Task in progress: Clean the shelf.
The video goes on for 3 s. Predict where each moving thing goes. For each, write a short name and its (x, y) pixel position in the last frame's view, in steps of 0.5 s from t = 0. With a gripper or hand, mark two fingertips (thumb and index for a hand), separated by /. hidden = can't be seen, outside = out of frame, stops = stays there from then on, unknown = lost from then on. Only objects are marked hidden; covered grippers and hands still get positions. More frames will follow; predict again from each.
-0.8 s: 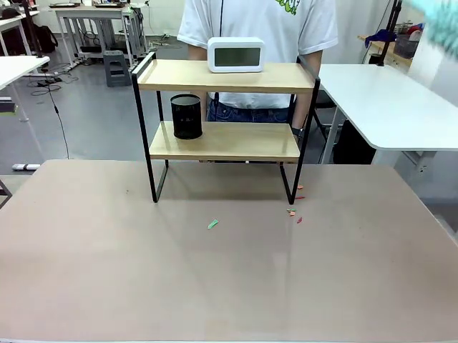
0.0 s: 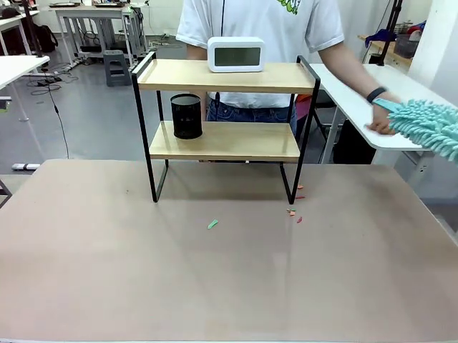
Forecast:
teal microfiber duster: (425, 127) (426, 126) (421, 123) (396, 102) (308, 36) (269, 36) (253, 33)
human hand on the right: (366, 126)/(383, 134) (396, 102)/(401, 104) (391, 99)/(397, 101) (367, 91)/(373, 94) (297, 76)/(302, 80) (262, 83)/(262, 88) (249, 82)/(247, 88)
robot's left gripper: outside/(8, 104) outside/(8, 104) outside/(8, 104) outside/(8, 104) (33, 86)/(52, 132) (116, 136)/(124, 177) (102, 130)/(110, 171)
robot's right gripper: (444, 140)/(442, 133) (446, 138)/(444, 131) (451, 146)/(445, 121) (453, 144)/(446, 111) (428, 134)/(423, 95) (318, 161)/(313, 118) (343, 146)/(341, 103)

